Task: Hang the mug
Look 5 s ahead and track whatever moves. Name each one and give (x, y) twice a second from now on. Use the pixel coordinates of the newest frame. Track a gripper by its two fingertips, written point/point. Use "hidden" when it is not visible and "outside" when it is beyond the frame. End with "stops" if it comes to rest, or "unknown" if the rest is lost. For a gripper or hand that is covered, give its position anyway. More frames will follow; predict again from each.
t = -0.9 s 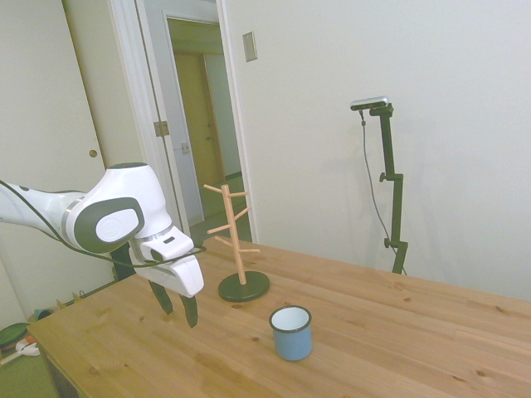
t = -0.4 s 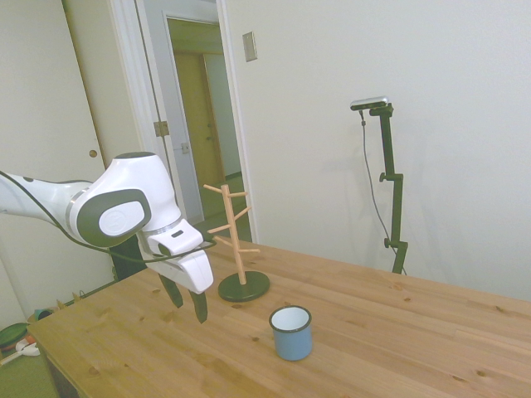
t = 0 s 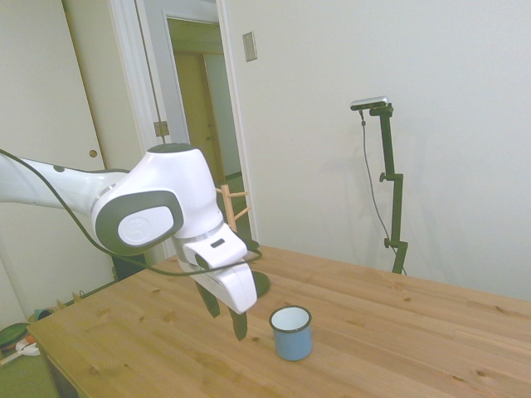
blue mug: (291, 333) (291, 333) (291, 333) (291, 333) (291, 333) (291, 333) (291, 333) (275, 313) (254, 256) (255, 208) (248, 199)
gripper: (242, 335)/(218, 314) (294, 349)/(267, 321) (314, 337)/(287, 313) (306, 338)/(282, 316) (306, 345)/(283, 323) (301, 347)/(284, 330) (298, 345)/(288, 335) (290, 337)/(290, 337) (264, 265)/(264, 265) (267, 211)/(267, 211) (263, 197)/(263, 197)

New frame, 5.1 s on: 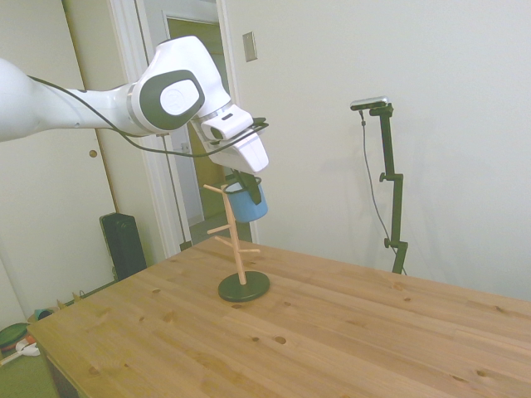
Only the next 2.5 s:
blue mug: (246, 199) (244, 199) (241, 200) (235, 201) (230, 205) (227, 206)
gripper: (258, 199)/(258, 199) (248, 200)/(248, 200) (248, 198)/(248, 198) (242, 200)/(242, 200) (239, 205)/(239, 205) (235, 206)/(235, 206)

